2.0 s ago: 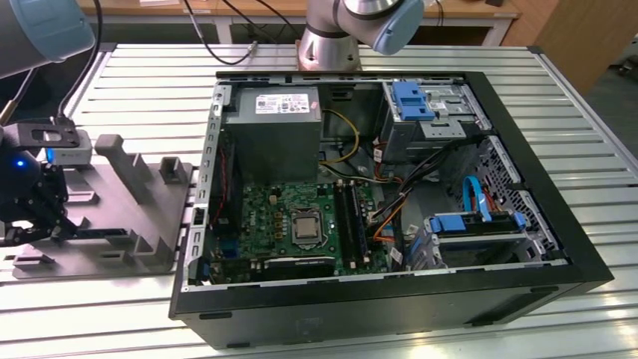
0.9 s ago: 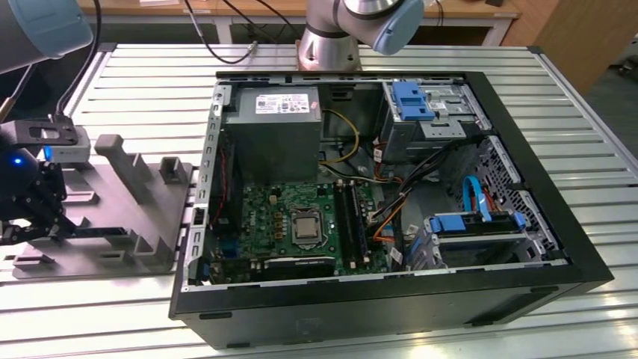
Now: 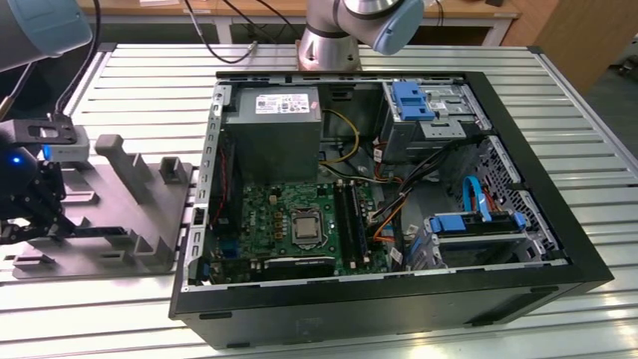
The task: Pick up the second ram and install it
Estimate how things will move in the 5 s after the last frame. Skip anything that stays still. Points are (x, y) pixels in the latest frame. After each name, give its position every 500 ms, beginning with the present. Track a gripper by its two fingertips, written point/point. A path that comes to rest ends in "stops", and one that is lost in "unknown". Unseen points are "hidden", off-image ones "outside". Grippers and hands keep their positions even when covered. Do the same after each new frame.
blue RAM stick: (78, 232) (75, 229) (72, 226) (68, 222) (63, 216) (58, 211) (53, 206) (47, 201) (41, 196) (34, 188) (28, 182)
gripper: (71, 234)/(70, 235) (67, 231)/(67, 232) (62, 227)/(62, 228) (58, 224)/(58, 225) (53, 220)/(52, 221) (47, 215)/(47, 216) (40, 210)/(40, 211) (34, 205)/(33, 206) (26, 198)/(26, 199) (20, 192)/(19, 193) (13, 186)/(12, 187)

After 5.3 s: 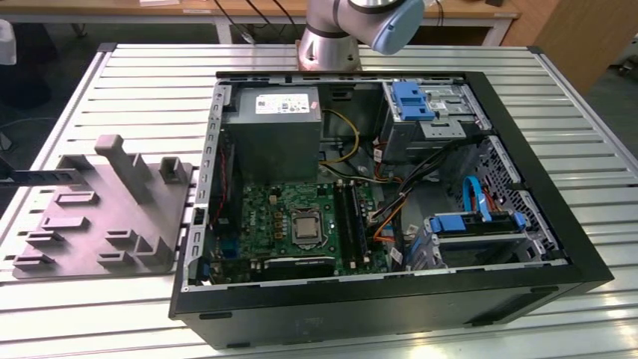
blue RAM stick: (24, 178) (16, 172) (10, 164) (6, 157) (3, 150) (2, 143) (1, 136) (0, 131) (0, 129) stops
gripper: (8, 182)/(8, 183) (1, 176)/(0, 177) outside outside outside outside outside outside outside outside outside

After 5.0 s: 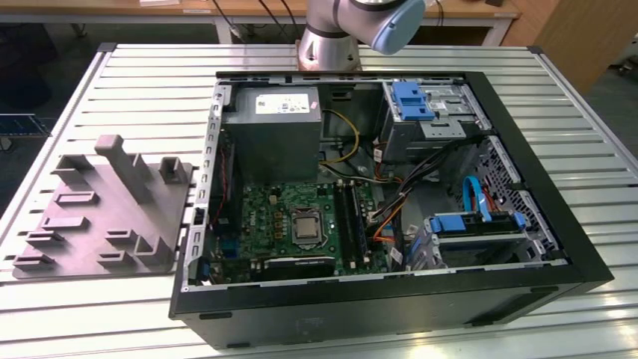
blue RAM stick: (0, 126) (3, 126) (13, 125) (29, 125) (52, 125) (80, 124) (105, 123) (128, 123) (151, 123) (177, 123) (201, 122)
gripper: outside outside outside (19, 129)/(18, 130) (45, 128)/(44, 129) (70, 128)/(69, 129) (95, 127)/(94, 128) (119, 127)/(118, 128) (143, 126)/(142, 127) (167, 126)/(166, 127) (190, 126)/(189, 127)

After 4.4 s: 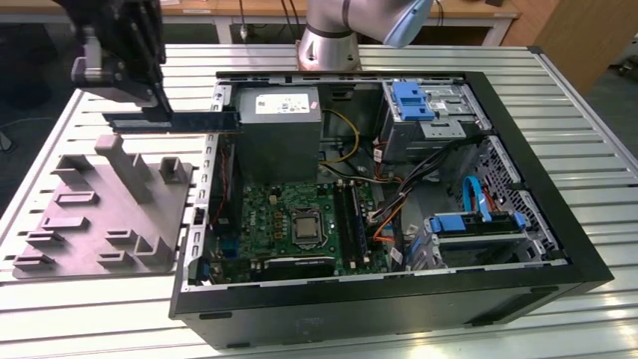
blue RAM stick: (172, 123) (196, 122) (219, 122) (241, 122) (263, 122) (285, 122) (304, 122) (311, 122) (315, 123) (315, 128) (314, 133)
gripper: (162, 126)/(161, 127) (185, 126)/(185, 127) (208, 125)/(208, 126) (231, 125)/(231, 126) (253, 125)/(253, 126) (275, 125)/(275, 126) (297, 124)/(297, 125) (306, 124)/(306, 125) (306, 125)/(306, 126) (305, 130)/(306, 131) (305, 136)/(305, 137)

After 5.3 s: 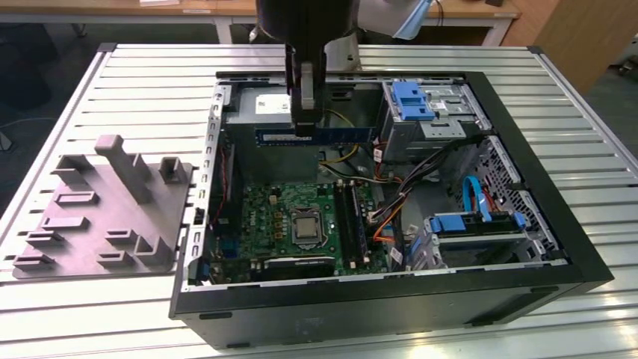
blue RAM stick: (314, 137) (314, 141) (313, 146) (312, 151) (312, 155) (312, 160) (311, 164) (311, 169) stops
gripper: (305, 139)/(305, 140) (305, 143)/(305, 144) (305, 148)/(305, 149) (305, 153)/(305, 154) (305, 158)/(305, 159) (305, 163)/(305, 163) (305, 167)/(305, 168) (305, 171)/(305, 172) stops

